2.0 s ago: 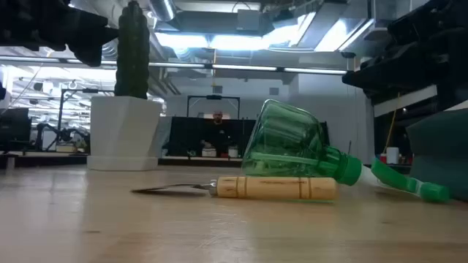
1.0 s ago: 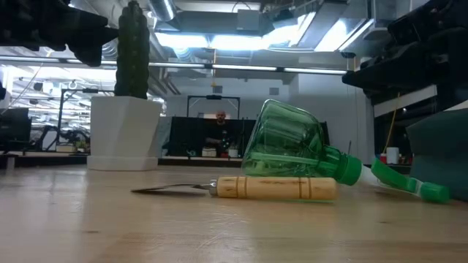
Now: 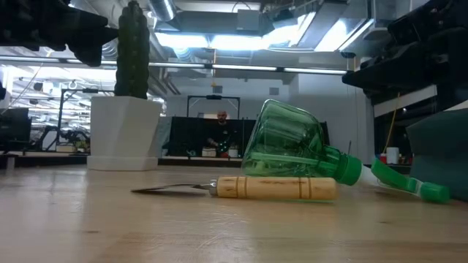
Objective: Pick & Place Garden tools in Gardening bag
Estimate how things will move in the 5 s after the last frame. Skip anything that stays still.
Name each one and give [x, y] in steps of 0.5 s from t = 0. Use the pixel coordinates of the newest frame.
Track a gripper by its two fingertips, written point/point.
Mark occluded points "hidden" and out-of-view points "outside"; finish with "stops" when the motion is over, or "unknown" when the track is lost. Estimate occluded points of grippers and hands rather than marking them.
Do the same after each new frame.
beige and green gardening bag: [457, 153] [457, 153] [457, 153] [457, 153] [457, 153] [457, 153] [442, 155] [408, 151] [375, 138] [324, 108] [282, 106]
green spray bottle: [322, 153] [322, 153] [322, 153] [322, 153] [322, 153] [322, 153] [303, 154] [260, 152] [231, 150] [227, 150] [216, 150]
robot's left gripper: [118, 33]/[108, 23] [118, 33]/[108, 23] [118, 33]/[108, 23] [118, 33]/[108, 23] [122, 38]/[114, 28] [124, 41]/[117, 30] [123, 42]/[118, 28] [123, 43]/[118, 28] [125, 47]/[120, 33] [141, 21]/[132, 2] [189, 31]/[188, 13]
robot's right gripper: [353, 74]/[341, 78] [354, 71]/[342, 77] [382, 61]/[360, 75] outside/[460, 53] outside outside outside [397, 125]/[401, 135] [355, 93]/[355, 94] [327, 55]/[327, 56] [288, 59]/[288, 58]

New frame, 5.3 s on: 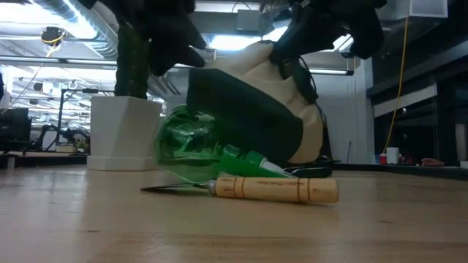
beige and green gardening bag: [256, 104] [248, 99] [240, 94] [243, 98] [234, 96] [181, 69] [167, 50] [155, 40] [160, 49] [283, 81] [378, 113]
green spray bottle: [209, 149] [188, 149] [167, 148] [163, 148] [115, 146] [108, 145] [98, 145] [90, 145] stops
wooden-handled trowel: [246, 189] [236, 194] [227, 199] stops
robot's left gripper: [204, 64]/[205, 49] [210, 60]/[212, 44] [207, 66]/[210, 49] [211, 54]/[211, 54] [203, 42]/[203, 42] [153, 6]/[153, 6] outside outside outside outside outside
robot's right gripper: [271, 55]/[271, 55] [270, 44]/[270, 43] [265, 36]/[265, 35] [262, 36]/[262, 36] [263, 19]/[257, 28] [244, 8]/[243, 26] outside/[224, 12] [188, 17]/[193, 31] [194, 19]/[194, 20] [270, 25]/[270, 25] [354, 58]/[354, 58]

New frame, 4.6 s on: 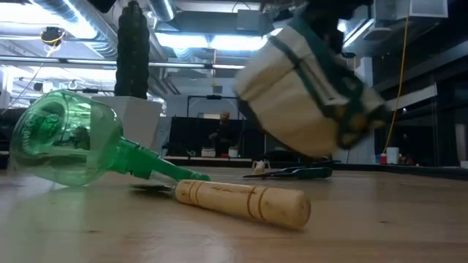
beige and green gardening bag: [311, 89] [395, 118] [408, 129] [406, 131] [408, 132] stops
robot's left gripper: outside outside [129, 0]/outside [130, 1]/outside [130, 1]/outside outside [121, 9]/outside [126, 48]/[116, 36] [180, 62]/[176, 52] [148, 101]/[148, 101] [137, 134]/[138, 135]
robot's right gripper: [290, 32]/[290, 32] [356, 62]/[356, 62] [375, 92]/[375, 92] [374, 93]/[375, 94] [371, 93]/[377, 93] [367, 79]/[374, 81] [348, 34]/[351, 42] [356, 3]/[352, 19] outside outside outside/[408, 17]

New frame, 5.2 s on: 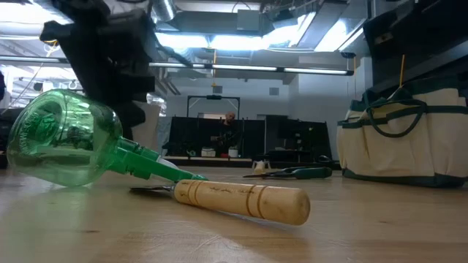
robot's left gripper: [131, 140]/[131, 140] [125, 149]/[125, 149] [117, 144]/[118, 144] [132, 136]/[132, 136] [177, 72]/[177, 72] [220, 47]/[220, 47] [250, 46]/[250, 46] [239, 58]/[241, 55] [235, 76]/[245, 69] [251, 128]/[266, 123] [253, 162]/[267, 158]
robot's right gripper: [424, 16]/[393, 30] [404, 34]/[378, 45] [398, 44]/[374, 54] [436, 13]/[402, 27] outside outside outside outside outside stops

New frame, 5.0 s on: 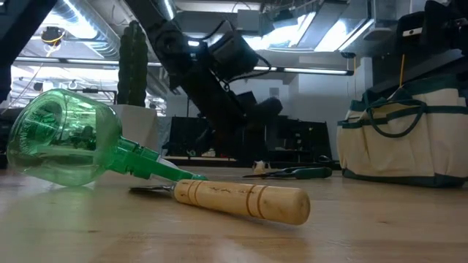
wooden-handled hand rake: [260, 167] [259, 150] [259, 125] [262, 66] [261, 41] [265, 30] [271, 15] [273, 3] [263, 2] [263, 3] [264, 8]
robot's left gripper: [252, 163]/[267, 160] [246, 171]/[256, 172] [251, 146]/[254, 147] [253, 68]/[256, 68] [254, 51]/[257, 49] [259, 40]/[261, 39] [267, 26]/[269, 24] [265, 9]/[267, 7] outside [275, 1]/outside [274, 7]/[276, 4]
robot's right gripper: outside/[431, 2] outside/[431, 2] outside/[431, 2] outside outside outside/[367, 6] outside/[316, 5] outside/[283, 1] outside outside outside

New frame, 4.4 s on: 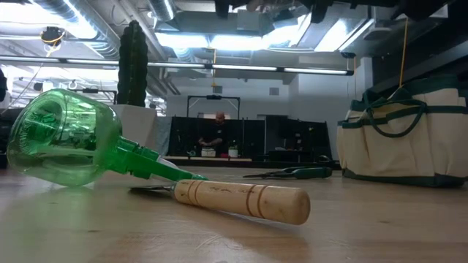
wooden-handled hand rake: [263, 2] [264, 7] [265, 11] [292, 12] [320, 12] [347, 13] [378, 25] [388, 42] [390, 62] [393, 85] [398, 99]
robot's left gripper: outside [274, 5]/[277, 2] [271, 11]/[274, 8] [266, 17]/[269, 13] [229, 36]/[233, 31] [216, 44]/[220, 40] [209, 71]/[214, 69] stops
robot's right gripper: outside outside outside outside/[269, 3] [281, 14]/[281, 17] [338, 4]/[339, 8] [371, 24]/[372, 28] [374, 41]/[375, 45] [377, 64]/[378, 67] [383, 90]/[385, 93] [387, 107]/[388, 109]

